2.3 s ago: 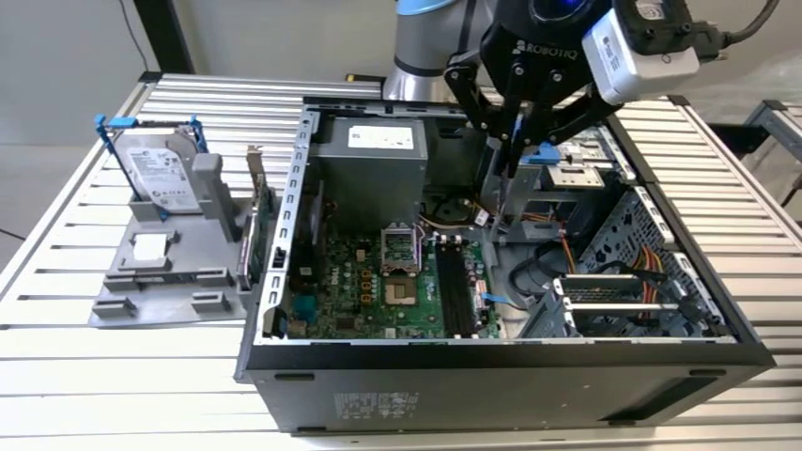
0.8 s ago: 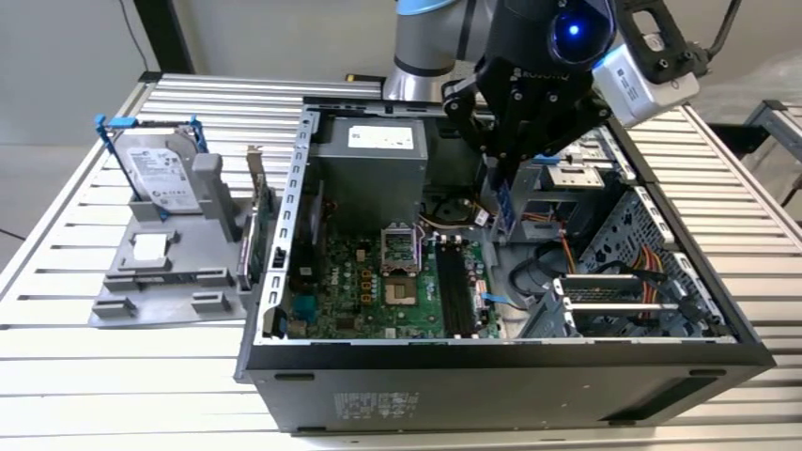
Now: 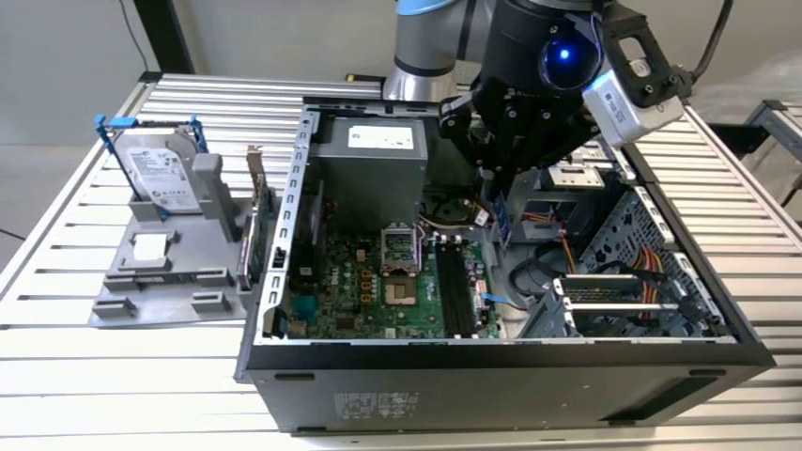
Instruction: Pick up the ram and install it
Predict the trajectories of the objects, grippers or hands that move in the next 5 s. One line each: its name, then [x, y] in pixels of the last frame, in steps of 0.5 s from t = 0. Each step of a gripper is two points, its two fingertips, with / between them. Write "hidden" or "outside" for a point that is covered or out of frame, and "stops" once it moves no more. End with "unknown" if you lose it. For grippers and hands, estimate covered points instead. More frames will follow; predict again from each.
blue RAM stick: [501, 218] [498, 226] [495, 233] [493, 239] [493, 240] [492, 241] [492, 242] [491, 243] stops
gripper: [495, 194]/[495, 194] [493, 201]/[493, 201] [490, 208]/[490, 208] [488, 214]/[488, 214] [488, 215]/[488, 215] [487, 216]/[487, 216] [487, 218]/[487, 218] stops

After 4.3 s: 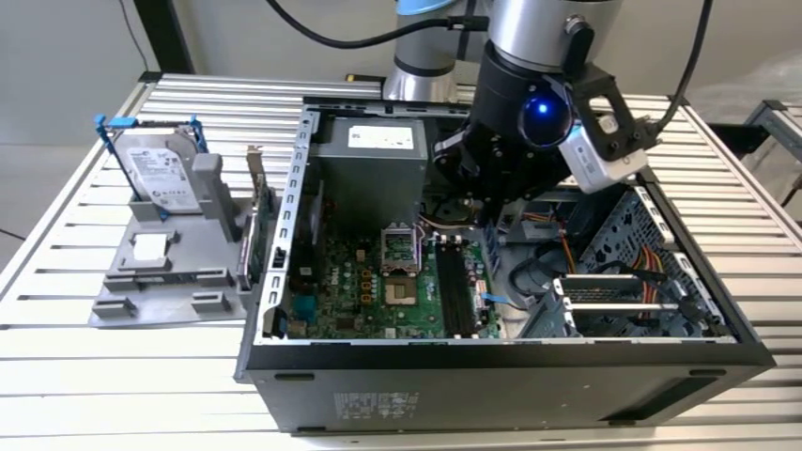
blue RAM stick: [490, 246] [489, 247] [488, 249] [487, 252] [486, 255] [485, 258] [482, 262] [480, 266] [478, 269] stops
gripper: [486, 220]/[486, 220] [485, 223]/[485, 223] [484, 226]/[484, 226] [482, 229]/[482, 229] [481, 233]/[481, 233] [480, 237]/[480, 237] [478, 241]/[478, 241] [477, 246]/[477, 246] [476, 251]/[476, 251] [476, 255]/[476, 255] [476, 260]/[476, 260]

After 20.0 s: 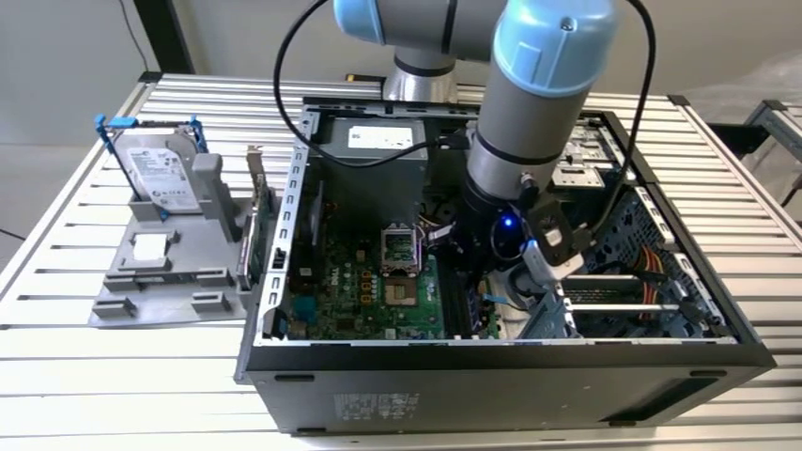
gripper: [470, 284]/[470, 284] [470, 284]/[470, 284] [470, 284]/[470, 284] [505, 278]/[438, 279] [506, 278]/[438, 278] [508, 272]/[440, 272] [513, 261]/[442, 262] [476, 266]/[476, 266] stops

